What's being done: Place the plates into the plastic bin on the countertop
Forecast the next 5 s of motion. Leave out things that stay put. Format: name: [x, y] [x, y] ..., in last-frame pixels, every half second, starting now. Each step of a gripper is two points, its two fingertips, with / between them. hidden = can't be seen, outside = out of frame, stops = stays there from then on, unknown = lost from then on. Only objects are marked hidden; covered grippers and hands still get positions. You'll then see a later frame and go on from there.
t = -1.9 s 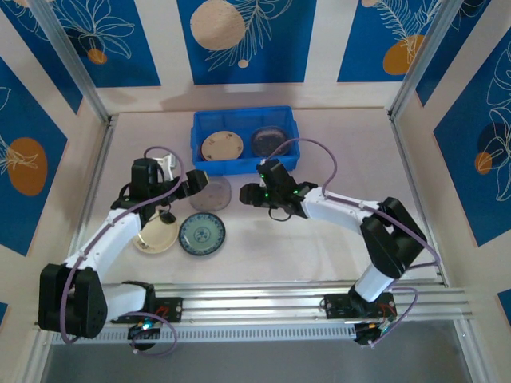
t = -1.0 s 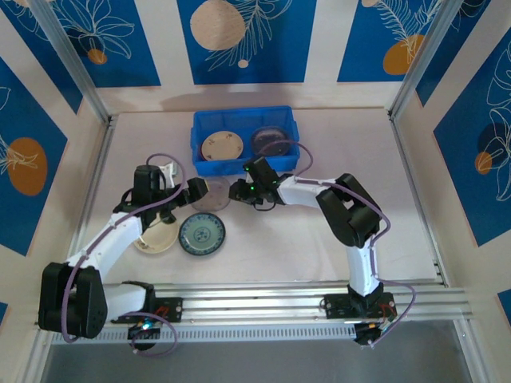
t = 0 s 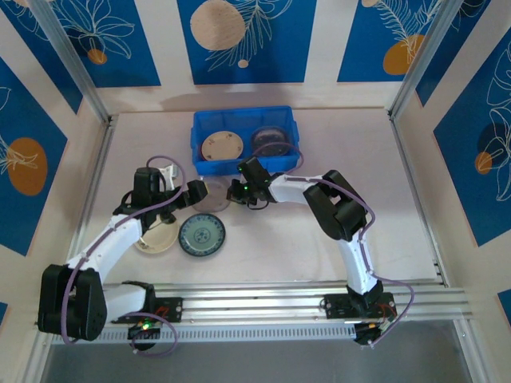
clear plastic plate: [210, 195] [216, 195] [222, 189] [225, 188] [224, 189] [235, 169] [246, 149] [257, 128] [262, 132] [266, 135] [269, 139]
robot's left gripper: [186, 197]/[205, 189] [186, 197]/[205, 189] [188, 192]/[206, 184] [193, 190]/[204, 185] [202, 189]/[205, 188] [207, 180]/[207, 180] [219, 150]/[219, 150] [238, 127]/[238, 126] [252, 135]/[252, 135] [254, 136]/[254, 136] [250, 137]/[259, 134]
robot's right gripper: [229, 197]/[230, 197] [236, 199]/[237, 199] [244, 194]/[244, 194] [246, 193]/[247, 193] [247, 192]/[247, 192] [250, 183]/[258, 185] [303, 145]/[314, 152] [311, 152]/[322, 160] [312, 155]/[322, 164] stops

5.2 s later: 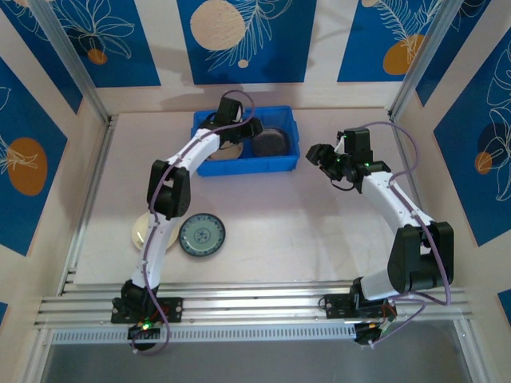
blue-green patterned plate: [202, 234] [202, 234] [202, 234] [202, 234] [202, 234] [202, 234] [202, 234] [202, 234] [211, 227] [227, 210] [231, 201]
robot's left gripper: [247, 136]/[260, 130] [241, 134]/[258, 128] [214, 146]/[234, 143] [201, 199]/[220, 197] [197, 214]/[215, 211] [197, 213]/[215, 210] [196, 215]/[215, 211] [195, 216]/[213, 212] [195, 211]/[214, 208] [200, 206]/[215, 203] [209, 199]/[214, 198]
robot's right gripper: [309, 156]/[319, 164] [307, 158]/[317, 165] [280, 163]/[291, 165] [245, 200]/[255, 200] [230, 225]/[238, 225] [223, 226]/[229, 226] [221, 229]/[226, 229] [222, 231]/[224, 231] [234, 226]/[234, 227] [251, 208]/[252, 209] [252, 204]/[253, 204]

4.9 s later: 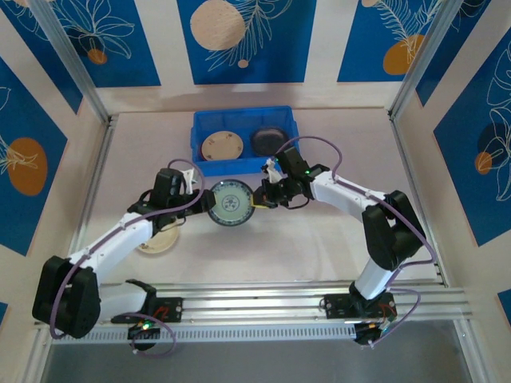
blue-green patterned plate: [231, 203] [232, 195] [226, 182] [229, 130] [228, 139] [226, 143] [223, 145] stops
robot's left gripper: [207, 200]/[214, 198] [212, 193]/[212, 193] [207, 189]/[214, 186] [185, 189]/[200, 182] [180, 191]/[196, 183] [181, 192]/[196, 183] [181, 193]/[196, 185] [181, 193]/[196, 185] [182, 192]/[198, 182] [176, 170]/[192, 158] [165, 178]/[181, 164]
robot's right gripper: [253, 204]/[253, 204] [251, 198]/[255, 199] [250, 185]/[250, 185] [250, 135]/[250, 135] [248, 141]/[248, 141] [245, 144]/[245, 144] [238, 144]/[244, 147] [237, 147]/[244, 149] [237, 131]/[245, 132] [204, 169]/[217, 168] [193, 199]/[202, 198]

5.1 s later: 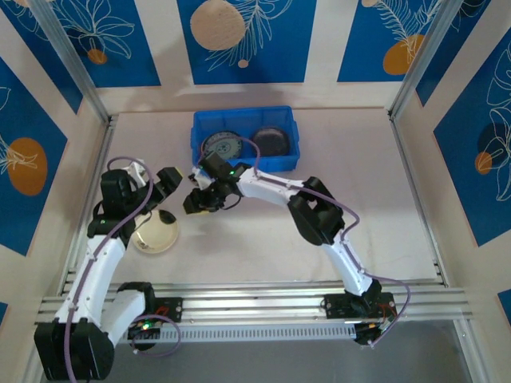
cream plate with dark patch: [155, 231] [155, 231] [155, 231] [163, 229] [193, 219] [223, 210] [228, 202] [229, 195] [229, 178] [228, 152] [226, 138]
robot's left gripper: [165, 188]/[179, 173] [163, 194]/[178, 180] [163, 198]/[179, 184] [164, 201]/[179, 187] [164, 203]/[180, 190] [173, 202]/[189, 190] [201, 197]/[213, 191] [210, 190]/[212, 189] [213, 187]/[214, 187] [203, 190]/[219, 181] [198, 186]/[215, 180]
robot's right gripper: [187, 213]/[196, 213] [176, 219]/[184, 219] [174, 223]/[181, 223] [171, 224]/[176, 224] [178, 226]/[178, 226] [242, 209]/[243, 210] [257, 198]/[257, 198] [249, 191]/[250, 191] [248, 188]/[249, 188] [247, 161]/[247, 161] [244, 133]/[245, 133]

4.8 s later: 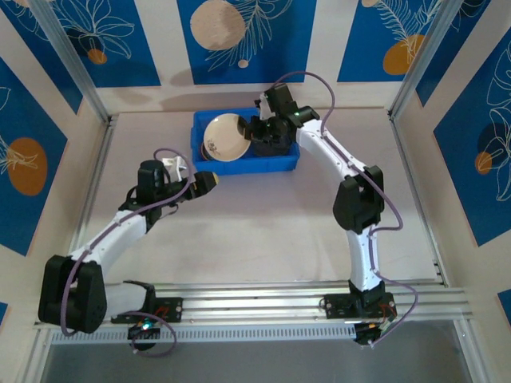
robot's left gripper: [201, 186]/[217, 179] [197, 186]/[214, 180] [196, 188]/[214, 182] [197, 192]/[214, 184] [197, 192]/[214, 185] [198, 192]/[215, 184] [198, 193]/[215, 185] [198, 194]/[216, 186] [192, 187]/[211, 179] [166, 171]/[191, 165] [138, 189]/[168, 185]
robot's right gripper: [246, 137]/[247, 138] [241, 132]/[242, 132] [241, 142]/[242, 143] [237, 141]/[240, 142] [239, 141]/[245, 143] [243, 140]/[247, 141] [243, 142]/[245, 143] [238, 146]/[239, 146] [246, 124]/[249, 125] [267, 156]/[293, 158] [286, 184]/[316, 178]

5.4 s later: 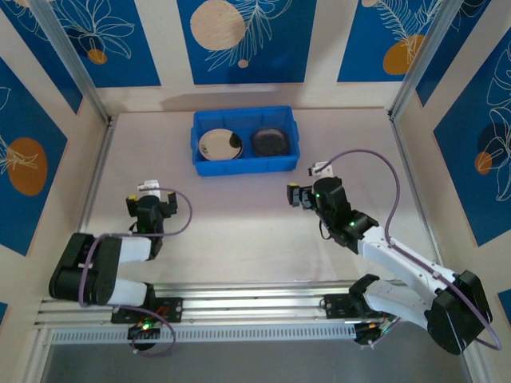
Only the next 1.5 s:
robot's left gripper: [137, 197]/[165, 193] [146, 185]/[174, 184] stops
robot's right gripper: [296, 184]/[326, 180] [333, 180]/[363, 184] [328, 185]/[354, 187] [327, 179]/[353, 181]

